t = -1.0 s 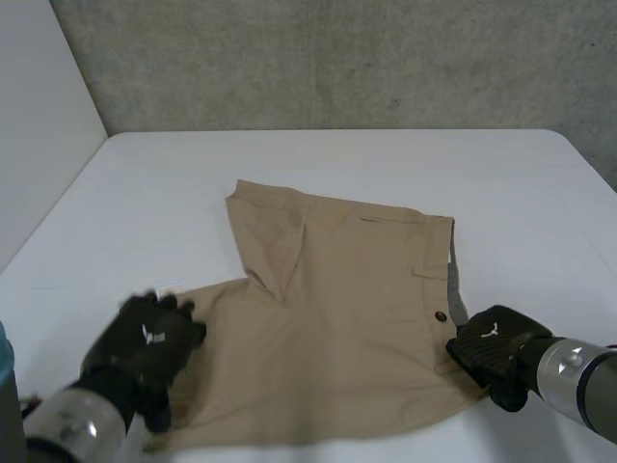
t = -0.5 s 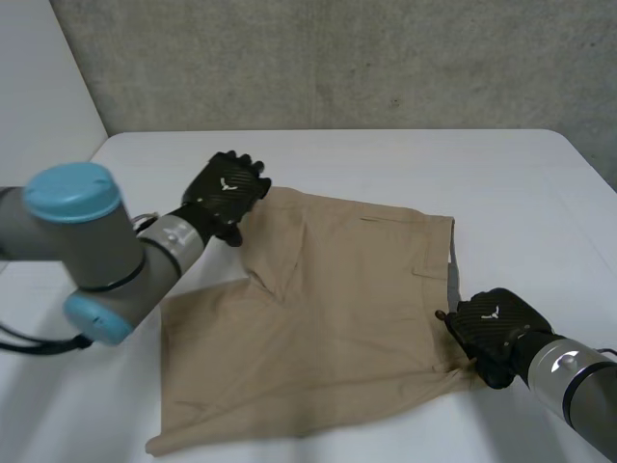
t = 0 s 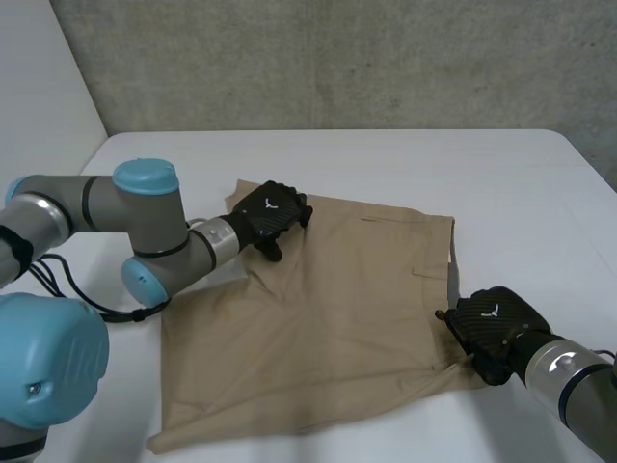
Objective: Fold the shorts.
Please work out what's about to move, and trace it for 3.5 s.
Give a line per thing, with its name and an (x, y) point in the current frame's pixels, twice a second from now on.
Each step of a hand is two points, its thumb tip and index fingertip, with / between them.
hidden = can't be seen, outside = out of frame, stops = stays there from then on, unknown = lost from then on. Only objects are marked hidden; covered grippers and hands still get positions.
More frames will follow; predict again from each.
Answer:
left black-gloved robot hand: (276, 258)/(305, 224) (264, 261)/(295, 232) (225, 248)/(255, 211) (193, 262)/(215, 214) (194, 250)/(217, 209) (181, 292)/(205, 254) (179, 363)/(204, 314) (177, 433)/(204, 374)
right black-gloved robot hand: (492, 380)/(442, 316) (491, 383)/(443, 318) (491, 385)/(447, 324) (492, 390)/(446, 329) (492, 393)/(446, 331) (492, 391)/(448, 328) (491, 384)/(451, 320) (491, 377)/(454, 313)

